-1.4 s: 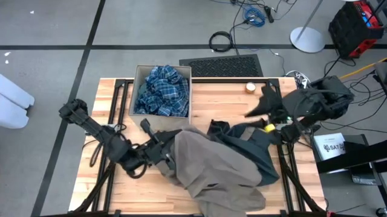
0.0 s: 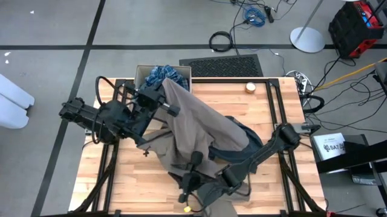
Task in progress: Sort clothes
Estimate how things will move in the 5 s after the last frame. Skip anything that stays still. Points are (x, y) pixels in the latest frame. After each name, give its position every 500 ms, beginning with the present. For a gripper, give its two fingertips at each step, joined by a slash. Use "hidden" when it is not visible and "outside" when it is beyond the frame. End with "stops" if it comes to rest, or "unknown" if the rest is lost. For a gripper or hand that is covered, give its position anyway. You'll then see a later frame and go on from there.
gray and navy jacket: (204, 145) (204, 145) (204, 145) (204, 145) (204, 145) (205, 144) (208, 144) (210, 143) (215, 148) (216, 148) (222, 152)
robot's left gripper: (165, 76)/(166, 77) (165, 77)/(166, 77) (166, 78)/(166, 78) (166, 78)/(166, 78) (165, 78)/(165, 78) (166, 80)/(167, 80) (167, 80)/(167, 81) (165, 80)/(166, 80) (165, 83)/(168, 84) (157, 87)/(165, 92) (151, 92)/(158, 98)
robot's right gripper: (169, 172)/(171, 165) (168, 171)/(170, 166) (167, 175)/(168, 170) (169, 171)/(179, 157) (165, 179)/(175, 163) (161, 167)/(171, 153) (170, 153)/(171, 152) (194, 159)/(194, 159) (241, 148)/(241, 148) (254, 150)/(254, 150) (264, 144)/(264, 144)

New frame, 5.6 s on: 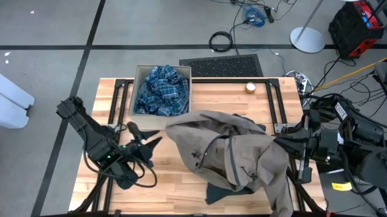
gray and navy jacket: (233, 157) (233, 156) (233, 156) (235, 155) (236, 153) (236, 151) (234, 148) (227, 136) (205, 102) (191, 106) (191, 108)
robot's left gripper: (160, 130)/(162, 136) (168, 135)/(168, 136) (173, 131)/(171, 133) (177, 124)/(175, 125) (186, 113)/(183, 115) (191, 113)/(187, 114) (194, 103)/(194, 103) (165, 73)/(165, 73) (132, 21)/(132, 21) (156, 46)/(156, 46) (155, 49)/(155, 49)
robot's right gripper: (272, 137)/(272, 137) (273, 136)/(273, 136) (272, 140)/(272, 140) (272, 140)/(272, 140) (271, 141)/(271, 141) (271, 143)/(271, 143) (271, 143)/(271, 143) (274, 110)/(274, 110) (311, 17)/(311, 17) (255, 89)/(256, 88) (235, 85)/(239, 76)

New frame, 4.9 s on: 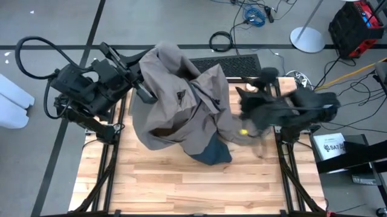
gray and navy jacket: (191, 107) (192, 112) (192, 115) (190, 118) (203, 139) (210, 163) (222, 130) (211, 131) (214, 157) (219, 153) (222, 151)
robot's left gripper: (155, 48)/(155, 48) (156, 59)/(156, 59) (156, 69)/(156, 69) (155, 71)/(155, 71) (155, 83)/(155, 83) (137, 135)/(137, 135) (160, 65)/(160, 65) (176, 101)/(176, 101) (169, 176)/(169, 176) (190, 153)/(190, 153) (197, 139)/(197, 139)
robot's right gripper: (238, 87)/(242, 78) (231, 83)/(234, 72) (228, 88)/(227, 76) (216, 100)/(214, 94) (248, 135)/(248, 135) (305, 149)/(305, 149) (292, 76)/(292, 76) (258, 123)/(258, 123) (252, 208)/(252, 208) (242, 164)/(242, 164) (246, 134)/(246, 134)

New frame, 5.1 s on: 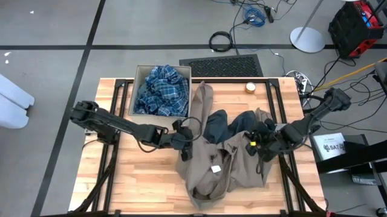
gray and navy jacket: (222, 151) (224, 153) (227, 156) (225, 159) (222, 163) (219, 165) (217, 165) stops
robot's left gripper: (196, 139)/(196, 139) (193, 155)/(193, 155) (191, 171)/(191, 171) (192, 169)/(192, 169) (199, 171)/(199, 171) (202, 166)/(202, 166) (197, 167)/(198, 169) (197, 149)/(198, 151) (196, 132)/(197, 134) (196, 146)/(197, 148) (196, 148)/(197, 153)
robot's right gripper: (246, 134)/(246, 134) (247, 132)/(249, 130) (245, 139)/(253, 132) (242, 143)/(243, 143) (234, 139)/(234, 138) (205, 161)/(205, 161) (211, 159)/(211, 159) (216, 159)/(216, 159) stops

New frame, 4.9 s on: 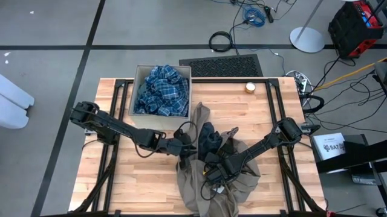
gray and navy jacket: (214, 166) (214, 166) (214, 166) (214, 166) (214, 166) (214, 165) (213, 165) (214, 165) (217, 165) (220, 167) (223, 169)
robot's left gripper: (196, 149)/(197, 152) (202, 148)/(202, 156) (201, 125)/(202, 134) (205, 95)/(206, 104) (201, 98)/(201, 105) (202, 103)/(201, 110) (200, 102)/(199, 109) (198, 107)/(197, 111) (203, 114)/(203, 115) (197, 140)/(197, 140) (207, 177)/(207, 177)
robot's right gripper: (216, 161)/(216, 161) (216, 161)/(216, 161) (216, 161)/(216, 161) (215, 160)/(215, 160) (215, 160)/(215, 160) (214, 159)/(214, 159) (213, 159)/(213, 159) (213, 159)/(214, 159) (217, 157)/(217, 157) (221, 151)/(221, 151) (226, 153)/(226, 153)

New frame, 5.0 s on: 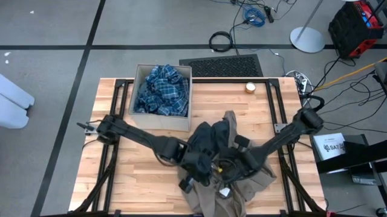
gray and navy jacket: (223, 169) (220, 171) (220, 171) (220, 171) (218, 171) (213, 174) (211, 174) (210, 174) (210, 174) (212, 173) (217, 172)
robot's left gripper: (207, 177)/(207, 177) (207, 168)/(207, 168) (210, 160)/(208, 167) (212, 158)/(209, 166) (187, 159)/(184, 167) (174, 186)/(175, 190) (171, 178)/(174, 178) (173, 179)/(176, 181) (173, 178)/(178, 180) (177, 176)/(183, 178) (195, 167)/(200, 169)
robot's right gripper: (226, 153)/(226, 153) (225, 158)/(225, 158) (224, 159)/(224, 159) (224, 159)/(224, 159) (220, 162)/(221, 162) (218, 167)/(218, 167) stops

